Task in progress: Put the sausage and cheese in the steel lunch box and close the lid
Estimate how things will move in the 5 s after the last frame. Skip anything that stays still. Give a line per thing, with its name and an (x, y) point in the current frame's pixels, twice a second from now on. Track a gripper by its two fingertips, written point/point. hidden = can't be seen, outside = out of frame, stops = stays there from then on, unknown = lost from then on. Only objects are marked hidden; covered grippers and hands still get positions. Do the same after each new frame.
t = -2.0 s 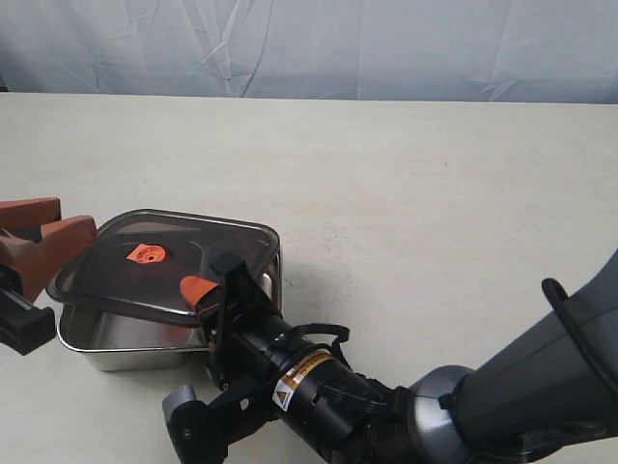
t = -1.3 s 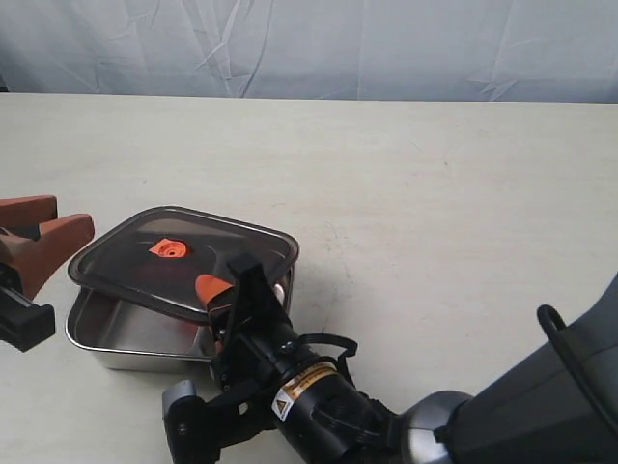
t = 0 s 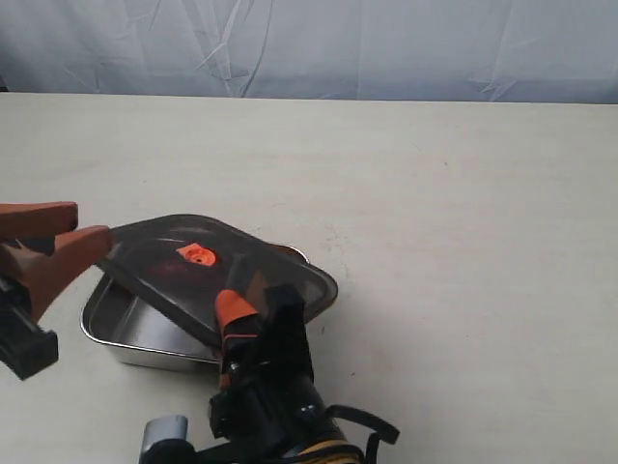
dark transparent lid with orange valve: (212, 279) (224, 240) (214, 276) (199, 281) (183, 286) (171, 287) (159, 287) (154, 283) (154, 283) (140, 229) (99, 152)
robot's left gripper: (77, 223)/(108, 247) (110, 240)/(133, 291) (106, 232)/(124, 292) (114, 248)/(129, 309) (104, 240)/(121, 299) (109, 258)/(118, 290) (108, 254)/(117, 284) (100, 245)/(109, 271) (101, 247)/(110, 274) (67, 216)/(79, 239) (41, 171)/(53, 194)
robot's right gripper: (224, 316)/(225, 302) (244, 274)/(250, 258) (248, 307)/(254, 289) (238, 291)/(244, 271) (217, 322)/(221, 301) (202, 284)/(210, 258) (223, 276)/(239, 249) (283, 262)/(305, 241) (290, 265)/(311, 243) (318, 306)/(398, 241) (375, 247)/(412, 224)

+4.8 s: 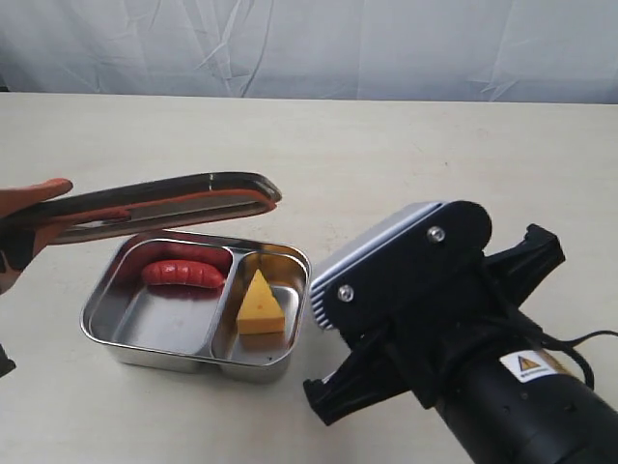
dark transparent lid with orange valve: (130, 210) (37, 38) (175, 76) (162, 55) (29, 15) (81, 149) (113, 236) (132, 255) (147, 261) (145, 256) (145, 247)
robot's left gripper: (62, 190)/(72, 214) outside (89, 39)/(104, 51) (67, 13)/(84, 39) outside (1, 133)/(12, 156) (81, 223)/(82, 244) (110, 244)/(109, 263) (126, 244)/(125, 264) (120, 239)/(119, 258) (117, 238)/(117, 256)
robot's right gripper: (344, 277)/(402, 235) (371, 248)/(402, 228) (360, 257)/(390, 237) (376, 244)/(408, 224) (358, 258)/(389, 238) (394, 245)/(424, 230) (387, 250)/(417, 235) (326, 296)/(352, 274) (271, 275)/(289, 240) (252, 302)/(276, 236) (167, 283)/(203, 206)

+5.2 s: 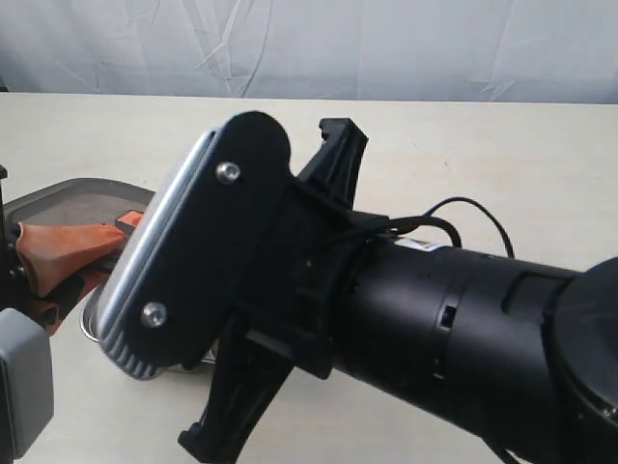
dark transparent lid with orange valve: (145, 244) (147, 246) (145, 246) (141, 250) (135, 256) (212, 228) (198, 251) (197, 267) (192, 283) (177, 293) (177, 297)
robot's left gripper: (117, 238)/(117, 256) (117, 239)/(117, 257) (117, 239)/(117, 257) (117, 237)/(118, 256) (113, 236)/(117, 269) (50, 197)/(78, 268) outside/(4, 255) outside outside/(7, 263) outside/(15, 267) outside/(15, 267)
robot's right gripper: (169, 274)/(192, 224) (190, 297)/(207, 265) (154, 312)/(199, 240) (204, 286)/(216, 259) (218, 284)/(225, 263) (265, 259)/(269, 243) (253, 279)/(255, 263) (242, 304)/(244, 290) (239, 320)/(240, 305) (230, 329)/(231, 314) (242, 341)/(247, 291)

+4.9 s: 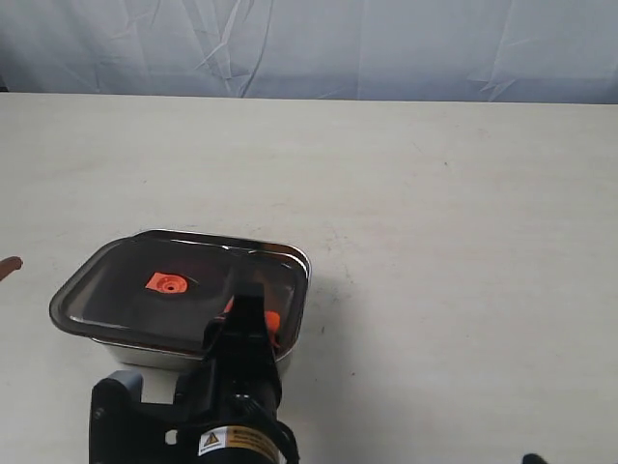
dark transparent lid with orange valve: (177, 297) (181, 296) (181, 298) (182, 297) (183, 295) (183, 294) (183, 296) (181, 299) (180, 305) (180, 308) (181, 315)
red sausage: (182, 274) (182, 274) (182, 274) (182, 274) (182, 274) (182, 274) (182, 274) (182, 274) (188, 273) (192, 273) (199, 276)
robot's right gripper: (238, 343)/(242, 300) (245, 338)/(250, 287) (243, 343)/(251, 284) (246, 339)/(255, 280) (248, 336)/(257, 277) (244, 334)/(263, 278) (244, 334)/(264, 278) (239, 347)/(271, 259) (225, 363)/(255, 272) (221, 366)/(250, 274) (204, 388)/(230, 292)

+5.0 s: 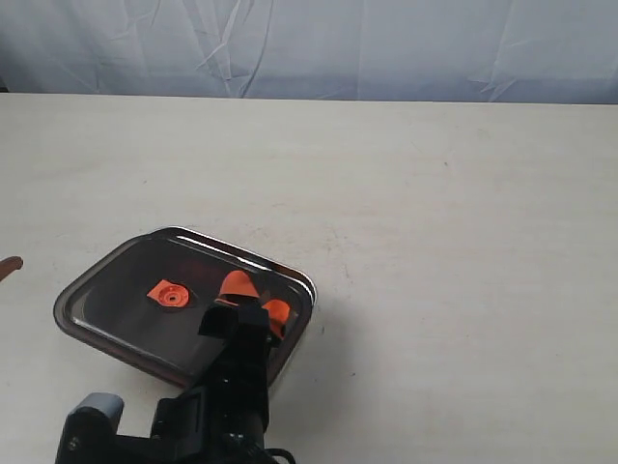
dark transparent lid with orange valve: (181, 315) (181, 319) (181, 320) (181, 330) stops
robot's left gripper: outside/(15, 266) outside/(15, 266) outside/(17, 268) outside/(17, 269) outside/(17, 269) outside/(17, 269) outside/(17, 269) outside/(17, 269) outside/(3, 252) outside outside
robot's right gripper: (204, 388)/(230, 292) (191, 397)/(218, 298) (182, 402)/(212, 298) (146, 429)/(183, 313) (132, 450)/(167, 329) outside/(127, 399) outside outside outside outside outside

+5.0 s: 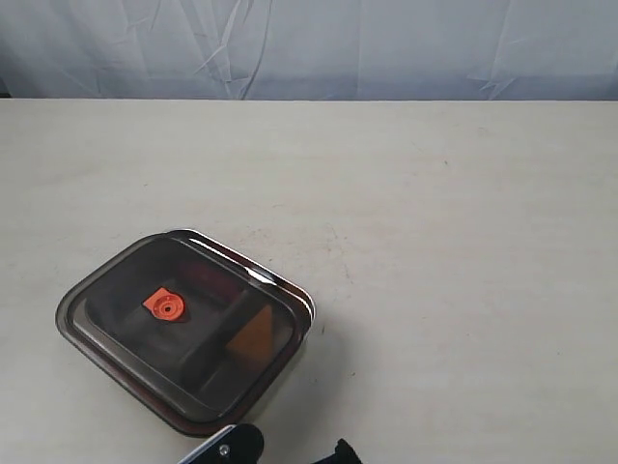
dark transparent lid with orange valve: (182, 333) (182, 333) (182, 333) (183, 328) (184, 318) (184, 311) stops
steel two-compartment lunch box: (195, 323) (195, 323) (195, 323) (195, 320) (196, 313) stops
red sausage: (206, 278) (206, 278) (206, 278) (204, 276) (201, 271) stops
yellow cheese wedge: (254, 339) (254, 339) (254, 339) (255, 335) (257, 323) (258, 316) (258, 316) (258, 316) hidden hidden hidden
robot's left gripper: outside outside outside outside outside outside outside/(11, 256) (40, 258)/(46, 280) (76, 307)/(76, 307) (31, 407)/(31, 407) (96, 377)/(96, 377)
robot's right gripper: outside outside outside (211, 446)/(211, 446) (239, 410)/(239, 410) (238, 445)/(238, 445) (248, 452)/(248, 452) (182, 438)/(182, 438) (204, 378)/(204, 377) (218, 339)/(218, 339) (219, 336)/(220, 336)

